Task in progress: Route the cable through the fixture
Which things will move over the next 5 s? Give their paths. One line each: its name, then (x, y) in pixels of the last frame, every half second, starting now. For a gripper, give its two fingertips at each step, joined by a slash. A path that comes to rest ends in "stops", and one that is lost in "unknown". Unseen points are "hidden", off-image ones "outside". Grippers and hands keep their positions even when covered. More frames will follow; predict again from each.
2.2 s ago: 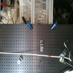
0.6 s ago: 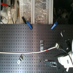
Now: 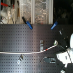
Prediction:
white cable with red mark: (35, 53) (34, 54) (33, 56) (33, 56) (34, 57) (34, 57) (34, 57) (34, 57) (33, 57) (33, 56) (32, 56)
robot's right gripper: (62, 29)/(63, 29) (56, 25)/(56, 25) (53, 24)/(53, 24) (51, 24)/(52, 23) (52, 24)/(52, 24) (52, 24)/(52, 24) (51, 23)/(51, 22) (51, 24)/(51, 23) (51, 25)/(52, 24) (53, 27)/(53, 26) (54, 28)/(54, 28)

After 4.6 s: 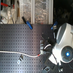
white cable with red mark: (33, 56) (32, 55) (33, 54) (33, 53) (36, 54) (37, 54) (38, 54) (37, 53) (37, 53) (36, 52) (35, 52)
robot's right gripper: (53, 27)/(53, 27) (54, 29)/(54, 28) (57, 32)/(57, 31) (61, 36)/(61, 35) (66, 37)/(66, 37) (69, 38)/(70, 38) (70, 38)/(70, 37) (68, 36)/(68, 36) (67, 35)/(68, 34) (65, 34)/(66, 34) (63, 32)/(63, 31)

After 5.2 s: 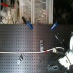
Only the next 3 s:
white cable with red mark: (35, 52) (34, 53) (34, 52) (35, 52) (36, 52) (38, 52) (37, 53)
robot's right gripper: (62, 31)/(63, 31) (60, 31)/(60, 31) (60, 30)/(61, 29) (60, 28)/(60, 27) (60, 24)/(61, 24) (61, 20)/(62, 19) (59, 21)/(59, 21)

